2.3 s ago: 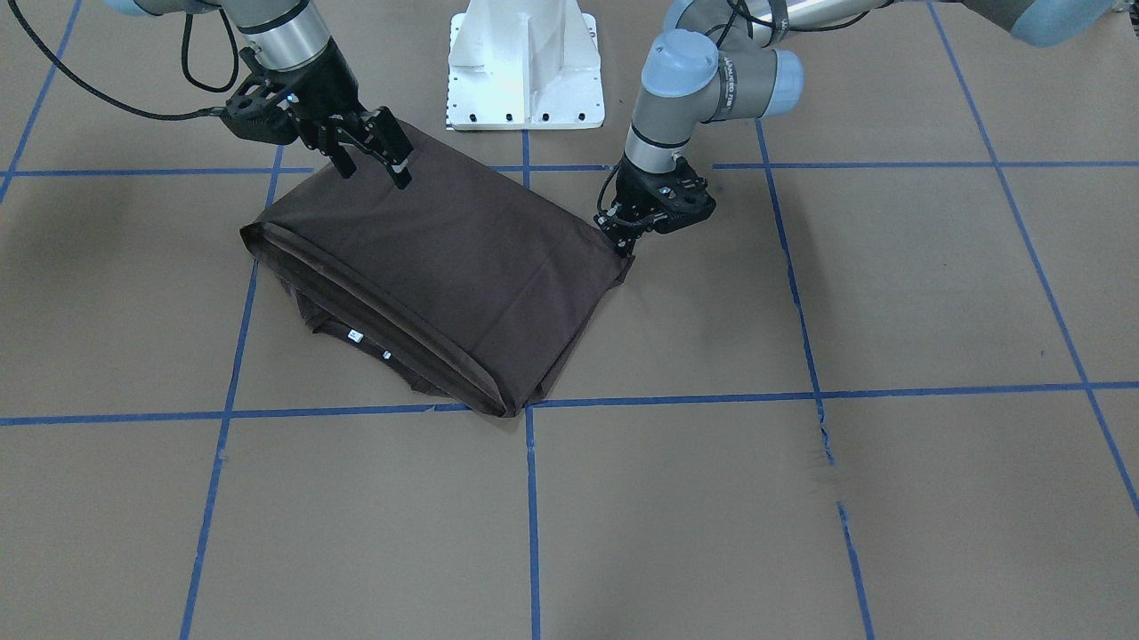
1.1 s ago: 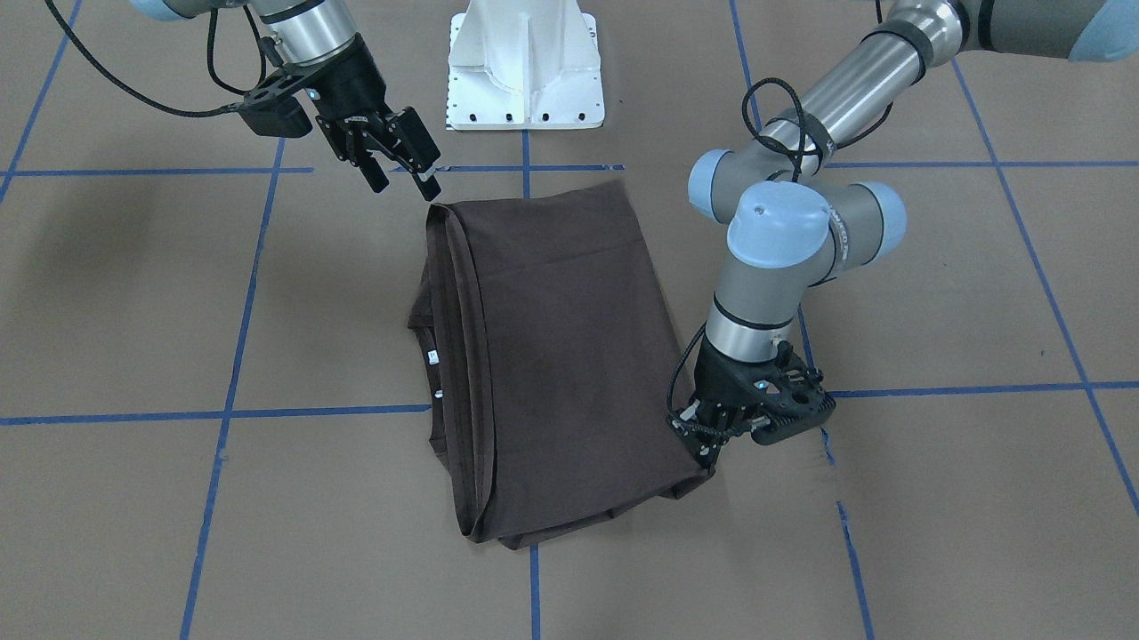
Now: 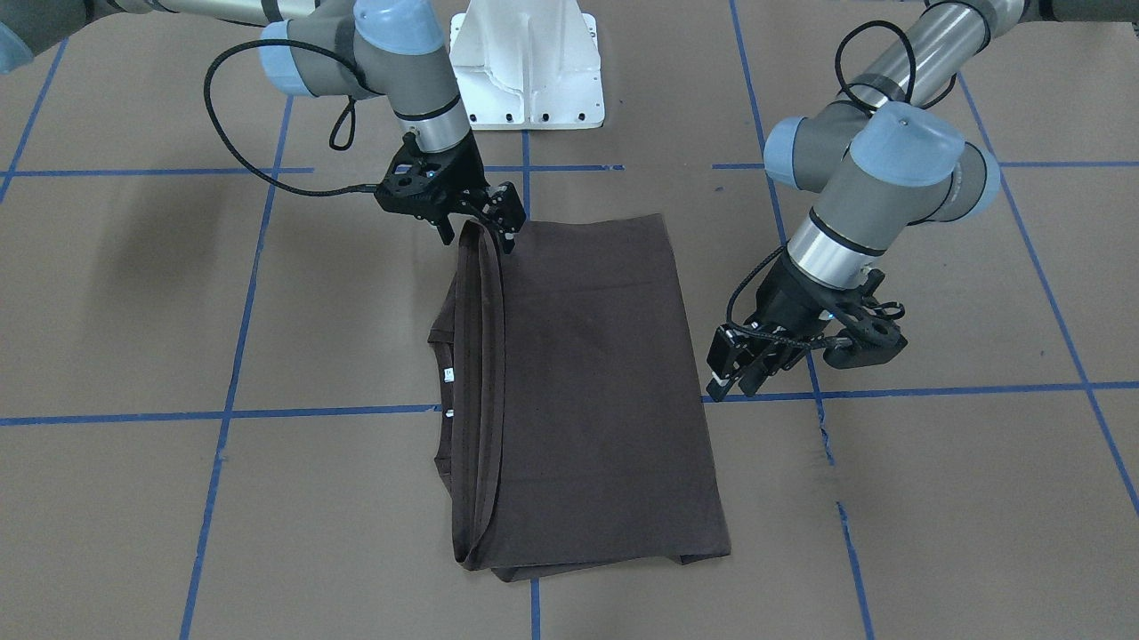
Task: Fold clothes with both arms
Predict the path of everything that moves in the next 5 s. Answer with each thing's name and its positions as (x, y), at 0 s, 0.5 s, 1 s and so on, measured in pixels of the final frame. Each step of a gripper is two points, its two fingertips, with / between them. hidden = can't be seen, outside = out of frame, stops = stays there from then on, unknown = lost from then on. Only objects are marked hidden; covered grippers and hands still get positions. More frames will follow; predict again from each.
robot's left gripper: (742, 399)/(712, 403) (748, 382)/(720, 387) (747, 381)/(718, 386) (744, 378)/(716, 383) (744, 377)/(716, 382) (743, 374)/(714, 379) (742, 364)/(713, 369) (745, 364)/(716, 369) stops
robot's right gripper: (507, 251)/(452, 244) (506, 249)/(447, 244) (497, 252)/(439, 247) (498, 254)/(440, 251) (480, 255)/(423, 254) (427, 242)/(368, 244) (475, 248)/(421, 239) (499, 260)/(467, 247) (502, 257)/(471, 242) stops

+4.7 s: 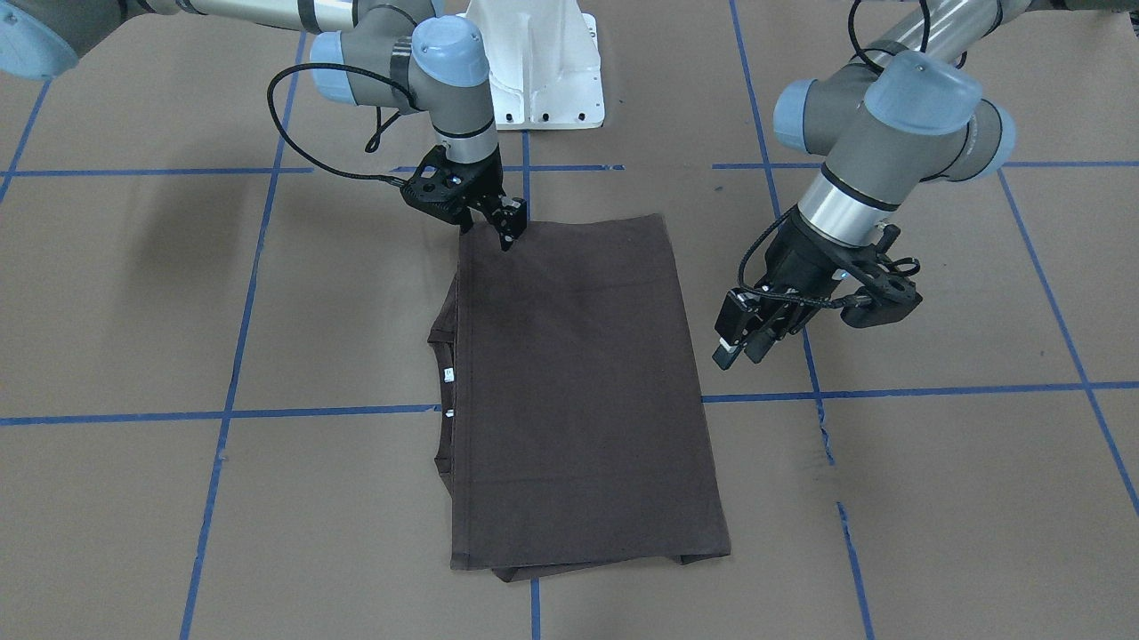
robot's left gripper: (750, 362)/(720, 368) (751, 362)/(721, 368) (753, 363)/(722, 369) (756, 363)/(726, 369) (757, 363)/(727, 369) (758, 363)/(728, 369) (757, 363)/(727, 369) (759, 361)/(728, 367) (750, 348)/(720, 355) (679, 258)/(655, 265) (660, 214)/(638, 223)
robot's right gripper: (507, 249)/(470, 233) (498, 249)/(478, 240) (489, 245)/(488, 244) (499, 252)/(474, 241) (507, 254)/(463, 234) (505, 255)/(465, 237) (497, 255)/(473, 244) (494, 250)/(489, 247) (497, 246)/(495, 245) (492, 230)/(490, 230) (489, 228)/(487, 228)

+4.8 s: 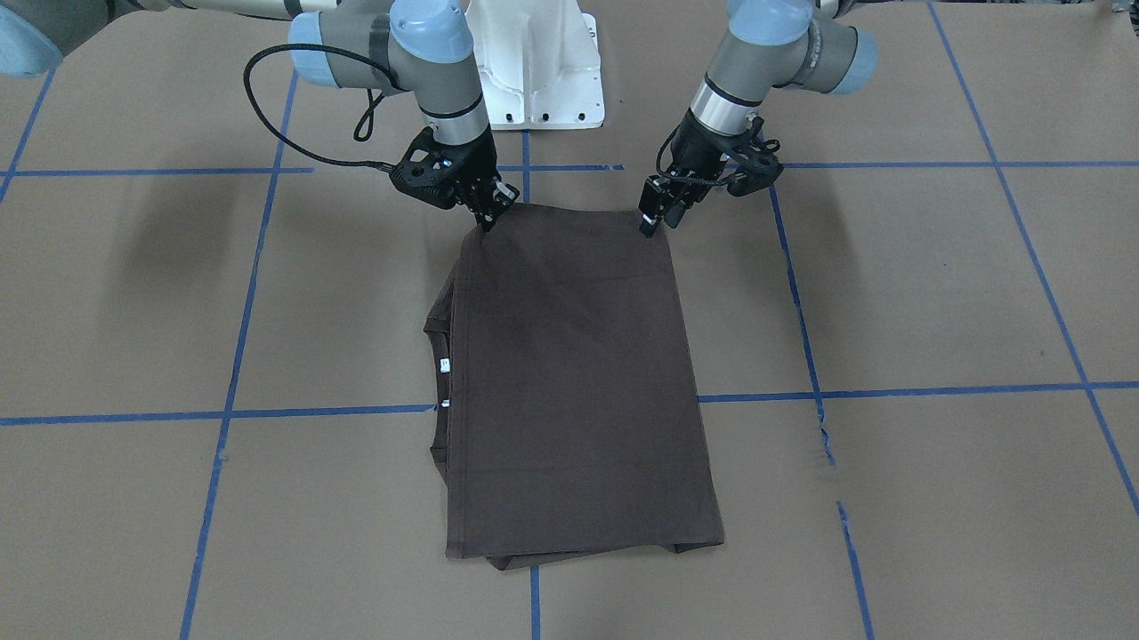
dark brown shirt: (573, 386) (572, 383) (571, 380) (570, 377) (555, 367) (540, 356) (529, 353) (532, 372) stops
robot's left gripper: (666, 226)/(643, 234) (656, 208)/(635, 217) (651, 210)/(639, 216) (628, 191)/(627, 191) (610, 133)/(609, 133) (602, 174)/(602, 174) (627, 273)/(627, 273) (707, 430)/(670, 438) (762, 395)/(700, 401) (747, 365)/(687, 368) (719, 353)/(692, 354)
robot's right gripper: (489, 229)/(487, 228) (489, 228)/(488, 227) (489, 227)/(487, 227) (480, 206)/(478, 205) (457, 151)/(455, 150) (453, 220)/(451, 219) (463, 326)/(461, 325) (481, 489)/(459, 463) (468, 500)/(422, 452) (470, 454)/(422, 415) (471, 397)/(442, 382)

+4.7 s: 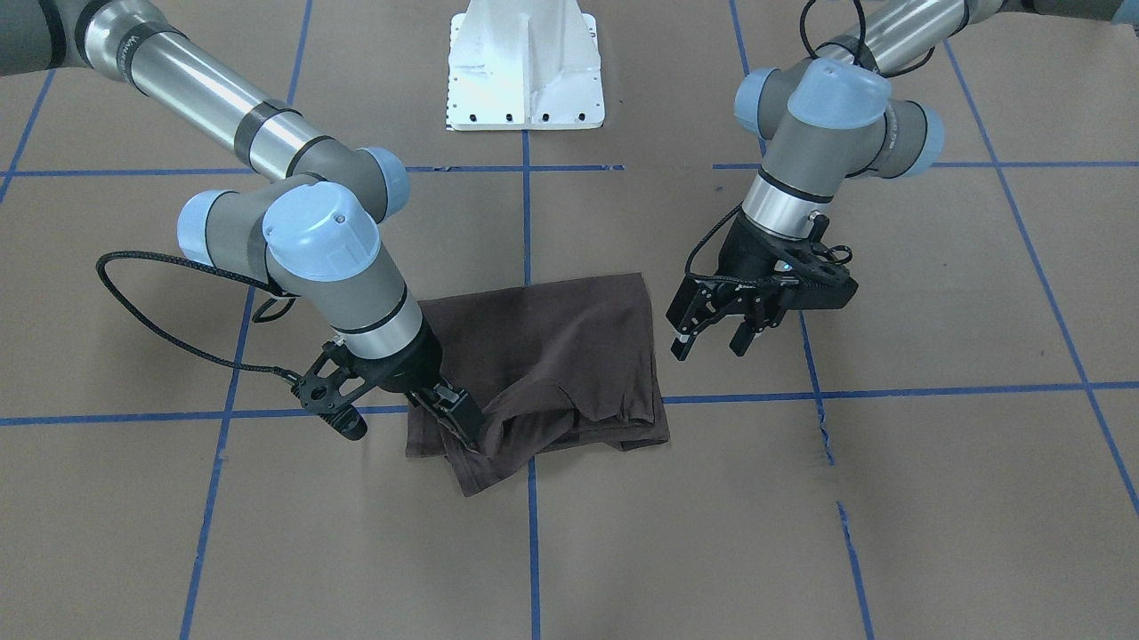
robot's left gripper: (735, 356)/(679, 359) (705, 349)/(696, 350) (692, 342)/(692, 342) (694, 342)/(693, 342) (697, 342)/(696, 342) (700, 342)/(700, 342) (768, 339)/(767, 339) (968, 329)/(968, 329) outside outside outside
robot's right gripper: (470, 437)/(422, 404) (489, 373)/(468, 365) (528, 338)/(528, 338) (558, 380)/(558, 380) (562, 440)/(562, 440) (452, 542)/(452, 542) (257, 535)/(257, 535) outside outside outside outside

